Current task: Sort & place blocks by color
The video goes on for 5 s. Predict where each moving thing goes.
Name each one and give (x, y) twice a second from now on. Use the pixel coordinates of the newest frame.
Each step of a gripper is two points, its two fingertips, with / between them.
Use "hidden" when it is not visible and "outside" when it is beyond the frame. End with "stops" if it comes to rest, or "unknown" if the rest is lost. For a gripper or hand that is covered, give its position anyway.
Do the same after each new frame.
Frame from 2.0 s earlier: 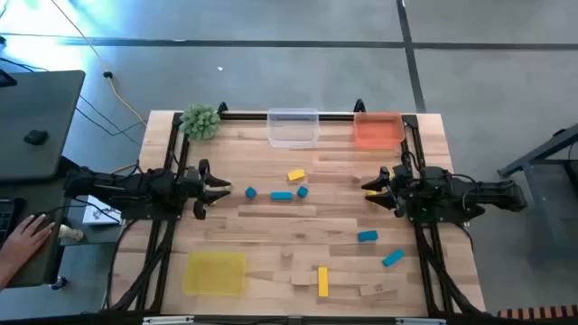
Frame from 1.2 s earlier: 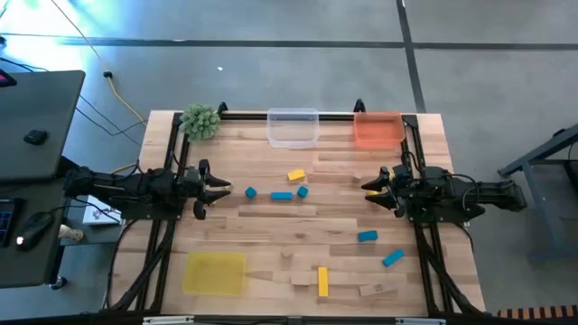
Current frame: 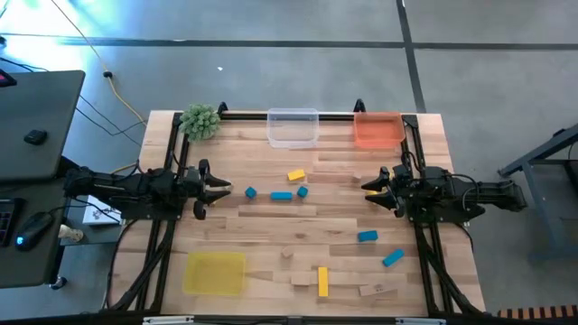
robot's left gripper: (231, 186)/(231, 193) (231, 186)/(231, 193) (231, 186)/(231, 193) (231, 181)/(230, 188) (230, 180)/(230, 186) (229, 171)/(230, 178) (221, 155)/(223, 163) (229, 137)/(233, 148) (246, 153)/(251, 165) (254, 177)/(259, 187) (255, 181)/(261, 190)

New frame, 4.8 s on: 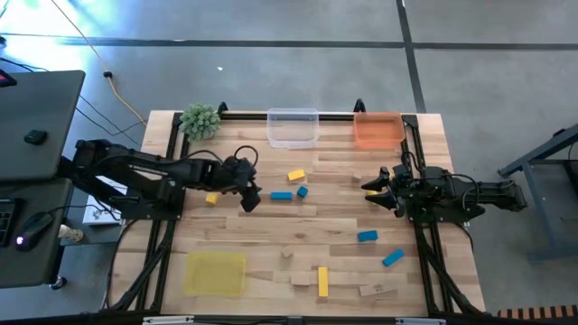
small blue cube: hidden hidden hidden hidden hidden hidden (270, 173) (274, 138) (276, 98) (270, 76) hidden
robot's left gripper: (255, 179)/(261, 189) (254, 182)/(261, 189) (247, 186)/(254, 193) (247, 187)/(254, 194) (247, 190)/(253, 196) (250, 194)/(252, 199) (268, 179)/(270, 184) (282, 133)/(286, 138) (275, 91)/(280, 96) (273, 73)/(278, 77) (286, 98)/(292, 101)

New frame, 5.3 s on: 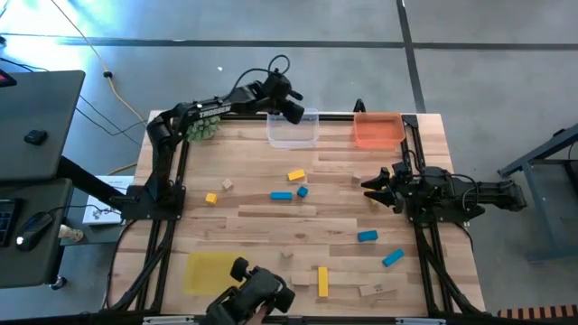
robot's left gripper: (288, 106)/(293, 109) (290, 117)/(295, 120) (292, 118)/(297, 121) (291, 117)/(298, 122) (293, 113)/(301, 117) (281, 101)/(288, 108) (273, 105)/(279, 113) (277, 122)/(281, 132) (279, 134)/(282, 145) (277, 136)/(281, 146) (272, 146)/(276, 156)
robot's right gripper: (364, 193)/(361, 186) (364, 193)/(361, 186) (363, 192)/(361, 184) (363, 192)/(361, 184) (364, 177)/(363, 170) (375, 163)/(372, 156) (364, 166)/(367, 158) (356, 178)/(363, 172) (363, 190)/(373, 186) (368, 197)/(379, 193) (369, 200)/(380, 195)

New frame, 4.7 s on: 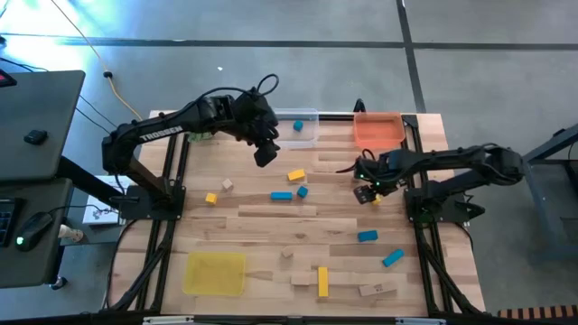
robot's right gripper: (368, 198)/(379, 194) (369, 200)/(379, 195) (370, 202)/(375, 199) (358, 174)/(362, 171) (367, 130)/(371, 127) (375, 112)/(380, 109) (379, 127)/(384, 125) (377, 128)/(382, 126) (374, 131)/(381, 130) stops

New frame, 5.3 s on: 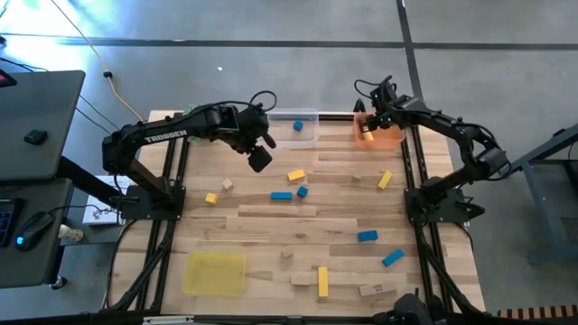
plain wooden cube: (228, 185) (228, 185) (228, 185) hidden hidden hidden hidden (226, 209) hidden hidden hidden
robot's left gripper: (254, 147)/(262, 156) (241, 157)/(249, 167) (229, 173)/(237, 182) (224, 179)/(231, 188) (224, 182)/(231, 189) (227, 186)/(230, 190) (231, 187)/(233, 192) (224, 210)/(225, 215) (205, 243)/(205, 249) (204, 260)/(204, 266) (202, 266)/(203, 273)
robot's right gripper: (370, 123)/(380, 121) (360, 111)/(370, 109) (355, 111)/(364, 108) (353, 113)/(362, 110) (353, 113)/(362, 110) (343, 122)/(351, 119) (328, 141)/(336, 137) (328, 172)/(335, 167) (341, 198)/(347, 189) (355, 217)/(358, 206) (366, 231)/(367, 216)

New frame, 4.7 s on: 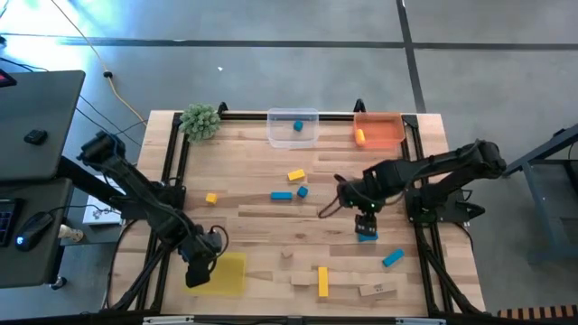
blue rectangular block: (368, 236) (368, 236) hidden hidden hidden hidden hidden (316, 181) (312, 155) (308, 116) (306, 100)
robot's left gripper: (204, 264)/(204, 271) (202, 266)/(204, 275) (209, 271)/(211, 281) (211, 278)/(213, 289) (225, 267)/(226, 277) (250, 230)/(252, 239) (259, 200)/(262, 209) (261, 181)/(264, 190) (259, 164)/(264, 172) (255, 151)/(261, 158) (253, 146)/(259, 152)
robot's right gripper: (361, 224)/(363, 210) (368, 235)/(369, 220) (377, 243)/(377, 227) (373, 246)/(371, 230) (370, 241)/(368, 226) (366, 236)/(366, 229) (352, 229)/(353, 224) (325, 198)/(327, 193) (307, 161)/(310, 157) (305, 116)/(308, 113) (308, 100)/(311, 95)

